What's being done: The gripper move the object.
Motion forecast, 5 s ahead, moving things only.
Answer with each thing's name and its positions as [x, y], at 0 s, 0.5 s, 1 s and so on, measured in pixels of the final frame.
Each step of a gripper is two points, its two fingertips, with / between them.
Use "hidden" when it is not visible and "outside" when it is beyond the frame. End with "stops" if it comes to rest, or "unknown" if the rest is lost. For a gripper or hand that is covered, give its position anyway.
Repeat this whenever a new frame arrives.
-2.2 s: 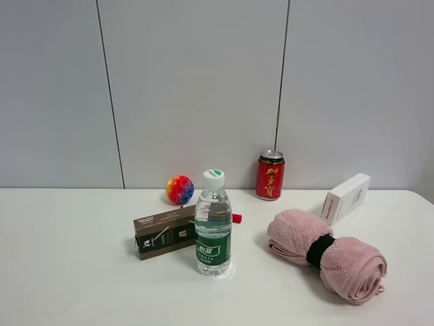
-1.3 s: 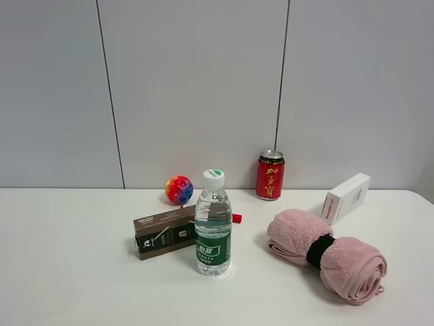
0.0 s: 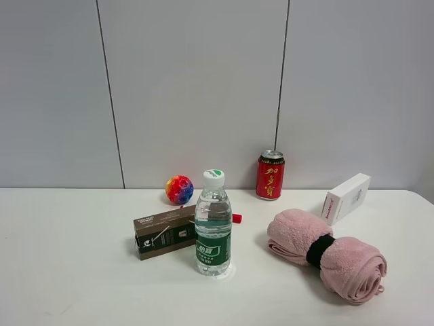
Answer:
clear water bottle with green label: [213, 225] [213, 225] [213, 225] [213, 225] [213, 225] [213, 225] [213, 225] [213, 225] [213, 224] [209, 205] [190, 140]
black robot gripper: outside outside [262, 219]/[274, 193] [246, 249]/[254, 225] [219, 253]/[228, 234] [201, 248]/[218, 230] [188, 246]/[215, 229] [183, 236]/[222, 223] [187, 231]/[222, 220] [186, 209]/[217, 199] [163, 140]/[194, 128]

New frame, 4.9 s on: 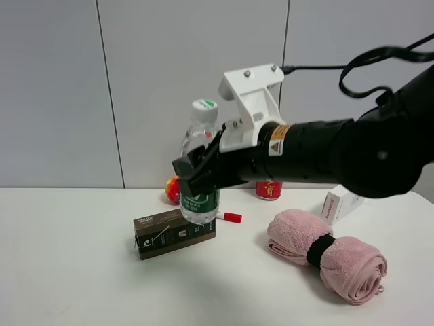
clear water bottle with green label: [201, 164] [157, 71] [131, 96] [119, 136] [135, 158] [140, 164] [142, 170] [144, 175] stops
black robot gripper: [176, 166]/[207, 156] [124, 60]/[152, 46] [98, 85]/[122, 74] [90, 135]/[113, 123] [107, 160]/[128, 146] [115, 169]/[134, 154] [115, 171]/[135, 156] [116, 171]/[135, 155] [114, 95]/[127, 82] outside outside

